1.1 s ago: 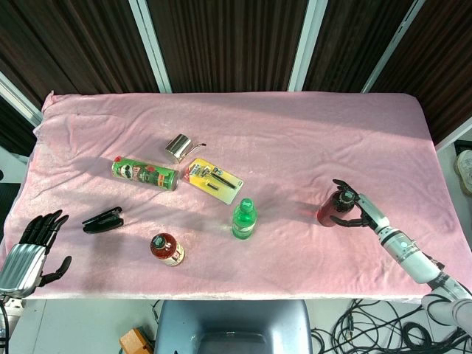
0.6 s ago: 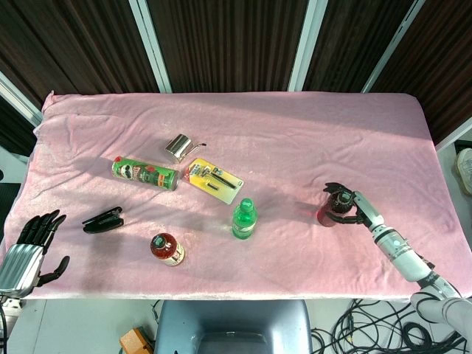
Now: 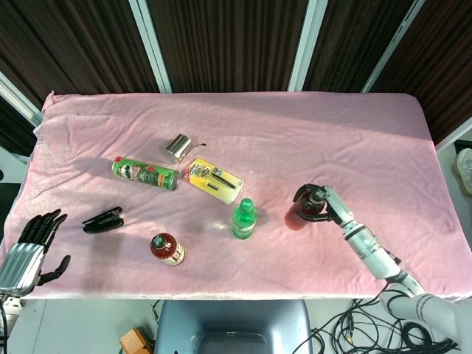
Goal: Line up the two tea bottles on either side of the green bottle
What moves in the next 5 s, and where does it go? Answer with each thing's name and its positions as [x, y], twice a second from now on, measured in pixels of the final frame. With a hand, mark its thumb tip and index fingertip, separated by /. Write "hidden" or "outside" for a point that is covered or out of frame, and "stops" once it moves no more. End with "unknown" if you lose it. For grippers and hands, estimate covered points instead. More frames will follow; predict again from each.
dark red tea bottle: [305, 211] [270, 215] [271, 219] [272, 223] [275, 226] stops
amber tea bottle with cream label: [167, 249] [167, 249] [167, 249] [167, 249] [167, 249] [167, 249] [167, 249] [167, 249] [168, 249] [171, 248] [167, 236]
left robot hand: [69, 256]/[67, 215] [69, 257]/[67, 215] [70, 256]/[69, 215] [72, 257]/[71, 216] [72, 257]/[71, 215] [74, 258]/[73, 216] [95, 263]/[93, 218] [139, 272]/[136, 222] [165, 268]/[164, 222] [176, 264]/[177, 227] [174, 246]/[176, 222]
right robot hand: [296, 212]/[294, 201] [258, 219]/[257, 206] [259, 222]/[260, 210] [259, 229]/[260, 214] [263, 235]/[260, 190] [278, 242]/[276, 192] [330, 269]/[325, 215] [363, 301]/[359, 245] [365, 303]/[360, 246] [366, 307]/[361, 249] [366, 311]/[359, 252]

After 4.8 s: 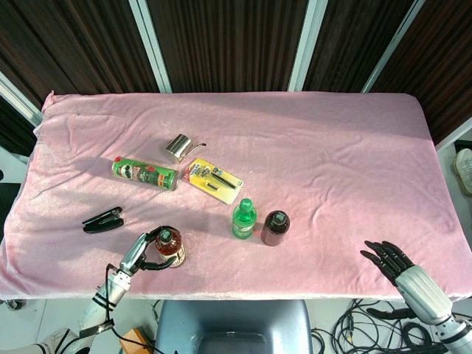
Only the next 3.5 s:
amber tea bottle with cream label: [170, 247] [163, 220] [192, 217] [209, 224] [210, 223] [209, 223] [205, 222] [205, 222]
left robot hand: [176, 257]/[178, 232] [171, 229]/[172, 206] [199, 227]/[201, 202] [215, 235]/[218, 209] [218, 232]/[219, 209] [216, 234]/[217, 205] [193, 234]/[190, 193] [121, 239]/[119, 198]
right robot hand: [367, 310]/[360, 251] [364, 312]/[357, 252] [364, 308]/[355, 251] [364, 310]/[354, 254] [364, 311]/[355, 254] [364, 311]/[355, 254] [369, 307]/[363, 251] [383, 291]/[387, 236]

